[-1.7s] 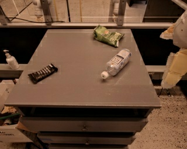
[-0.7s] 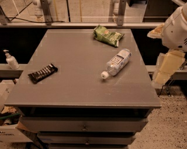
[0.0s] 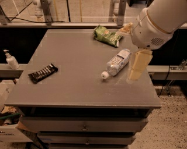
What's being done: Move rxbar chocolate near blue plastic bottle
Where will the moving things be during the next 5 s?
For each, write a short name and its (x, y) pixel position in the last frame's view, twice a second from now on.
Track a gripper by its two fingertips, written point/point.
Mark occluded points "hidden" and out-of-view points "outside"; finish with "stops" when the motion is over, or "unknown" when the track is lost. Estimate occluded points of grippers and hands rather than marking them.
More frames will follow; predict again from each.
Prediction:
robot gripper: (131, 82)/(117, 33) (111, 79)/(98, 31) (103, 76)/(90, 30) (98, 74)/(85, 30) (85, 73)/(71, 33) (75, 77)/(63, 40) (65, 81)/(54, 46) (56, 84)/(48, 51) (53, 82)/(48, 53) (51, 79)/(48, 62) (52, 74)/(50, 65)

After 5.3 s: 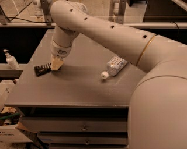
black rxbar chocolate bar: (47, 69) (52, 67) (60, 63) (68, 58) (76, 54) (90, 50) (106, 49) (124, 54) (141, 60) (145, 66) (135, 70)
robot gripper: (54, 70)/(53, 66) (59, 68)/(57, 64) (65, 64)/(64, 60) (72, 58)/(71, 54) (80, 52)/(78, 49) (94, 47)/(92, 45) (111, 47)/(109, 45) (130, 53)/(128, 51) (148, 59)/(146, 56) (152, 65)/(150, 62) (141, 69)/(139, 67)

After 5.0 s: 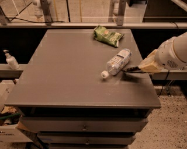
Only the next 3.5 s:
black rxbar chocolate bar: (135, 70) (129, 71) (123, 71) (119, 72) (120, 74) (120, 76) stops
robot gripper: (141, 69)/(139, 67) (135, 71)/(134, 68) (129, 73)/(128, 70) (126, 76)/(126, 69) (128, 83)/(131, 62) (130, 90)/(136, 56) (139, 93)/(147, 53) (145, 92)/(155, 52)

